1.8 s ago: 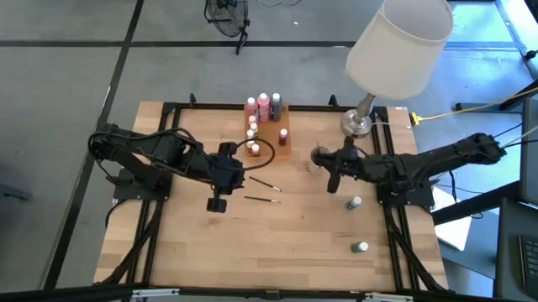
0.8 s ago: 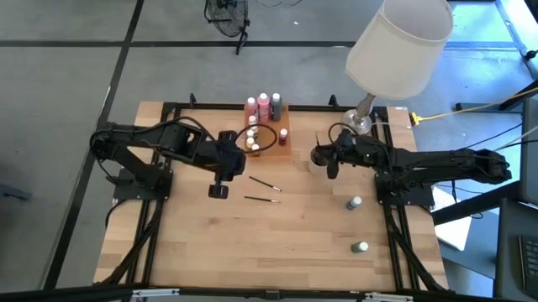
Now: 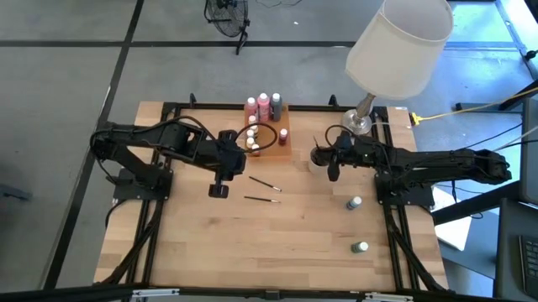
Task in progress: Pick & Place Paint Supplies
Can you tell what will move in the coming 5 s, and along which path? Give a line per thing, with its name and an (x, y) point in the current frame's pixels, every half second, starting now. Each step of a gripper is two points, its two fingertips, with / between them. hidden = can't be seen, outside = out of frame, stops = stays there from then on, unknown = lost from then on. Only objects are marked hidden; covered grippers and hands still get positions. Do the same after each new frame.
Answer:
robot's left gripper: (242, 168)/(242, 173) (242, 168)/(241, 173) (243, 168)/(242, 173) (241, 169)/(240, 174) (234, 171)/(233, 176) (231, 188)/(228, 196) (238, 195)/(236, 207) (238, 211)/(236, 222) (238, 208)/(236, 219) stops
robot's right gripper: (315, 152)/(316, 151) (316, 156)/(317, 154) (315, 157)/(317, 153) (310, 147)/(312, 140) (323, 169)/(317, 161) (339, 211)/(331, 206) (352, 240)/(352, 237) (375, 264)/(377, 262) (367, 290)/(369, 286) (368, 299)/(374, 294) (365, 294)/(374, 285)

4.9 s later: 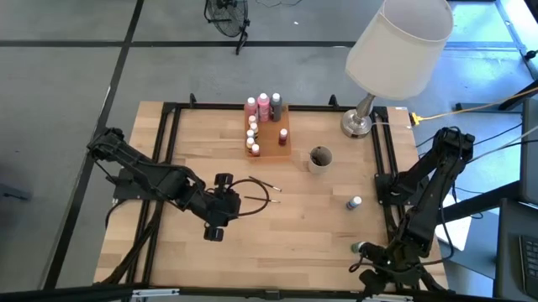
green paint bottle: (359, 247) (359, 247) (359, 247) (359, 247) (359, 247) (359, 247) (359, 247) (358, 247) (356, 247) (329, 239) (306, 211)
robot's left gripper: (239, 206)/(237, 217) (240, 203)/(239, 214) (241, 199)/(241, 210) (242, 199)/(241, 210) (242, 199)/(241, 210) (242, 199)/(241, 210) (242, 199)/(241, 210) (242, 199)/(241, 210) (244, 194)/(244, 205) (260, 206)/(260, 217) (281, 205)/(281, 217)
robot's right gripper: (365, 296)/(374, 288) (359, 289)/(367, 280) (366, 281)/(376, 272) (360, 272)/(371, 263) (354, 263)/(365, 253) (348, 253)/(358, 245) (348, 251)/(357, 242) (350, 249)/(357, 242) (347, 252)/(352, 247) (323, 246)/(326, 239) (302, 215)/(304, 206)

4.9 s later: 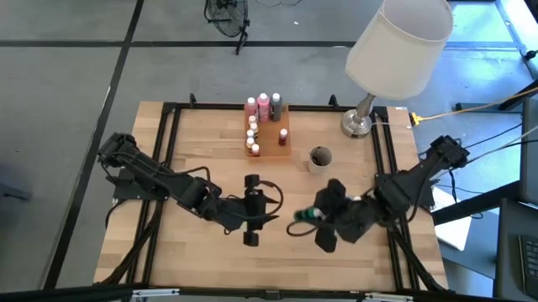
green paint bottle: (308, 214) (302, 201) (300, 197) (299, 197) (297, 195) stops
robot's left gripper: (278, 203)/(278, 215) (289, 204)/(290, 217) (289, 194)/(291, 205) (289, 191)/(291, 205) (291, 190)/(294, 206) (295, 191)/(296, 205) stops
robot's right gripper: (305, 221)/(307, 212) (298, 205)/(300, 197) (296, 203)/(299, 195) (296, 201)/(298, 192) (294, 198)/(296, 190) (293, 199)/(295, 190) (292, 201)/(294, 191) (298, 201)/(300, 187) (309, 203)/(311, 189) (306, 201)/(308, 188) (304, 201)/(305, 190)

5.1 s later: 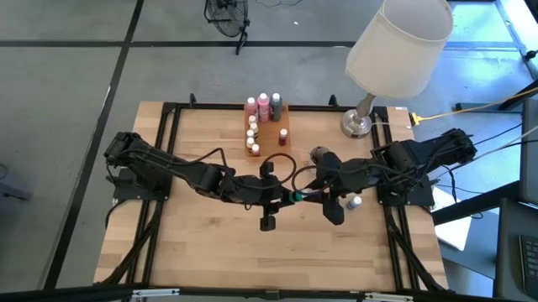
green paint bottle: (294, 197) (295, 197) (295, 197) (297, 198) (296, 191) (293, 173) (287, 158) (282, 146) (282, 142) hidden hidden
robot's left gripper: (294, 194)/(294, 203) (293, 194)/(293, 202) (292, 193)/(293, 203) (294, 190)/(295, 205) (288, 183)/(289, 200) (259, 173)/(260, 190) (237, 159)/(239, 175) (233, 157)/(234, 172) (232, 148)/(235, 163) stops
robot's right gripper: (304, 200)/(305, 191) (303, 201)/(303, 193) (303, 202)/(303, 195) (303, 203)/(304, 195) (306, 201)/(307, 193) (302, 179)/(304, 172) (292, 153)/(294, 148) (284, 146)/(287, 142) (285, 141)/(289, 137) stops

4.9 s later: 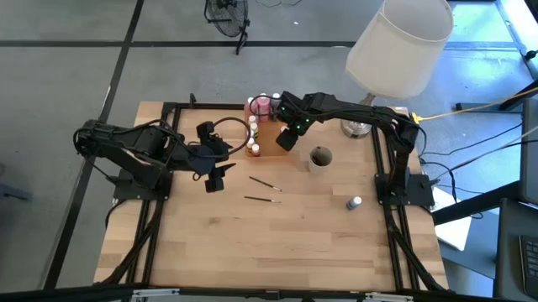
robot's left gripper: (233, 148)/(235, 163) (233, 148)/(235, 163) (233, 148)/(235, 163) (231, 148)/(233, 163) (231, 148)/(233, 163) (231, 148)/(233, 164) (231, 150)/(233, 165) (232, 162)/(232, 177) (228, 178)/(229, 192) (220, 193)/(223, 207) (214, 204)/(215, 219)
robot's right gripper: (286, 139)/(289, 135) (285, 140)/(289, 135) (286, 142)/(290, 138) (285, 143)/(289, 139) (284, 144)/(288, 138) (284, 146)/(289, 140) (289, 144)/(293, 137) (294, 154)/(296, 146) (314, 207)/(311, 198) (301, 220)/(301, 209) (281, 205)/(283, 195)

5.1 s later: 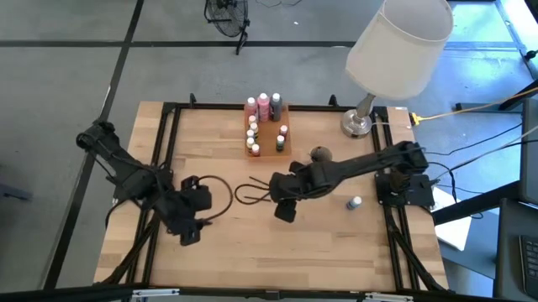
robot's left gripper: (212, 208)/(212, 222) (200, 221)/(201, 236) (198, 223)/(200, 238) (199, 225)/(201, 240) (202, 226)/(203, 241) (202, 226)/(203, 241) (202, 226)/(203, 241) (202, 225)/(203, 240) (203, 224)/(204, 239) stops

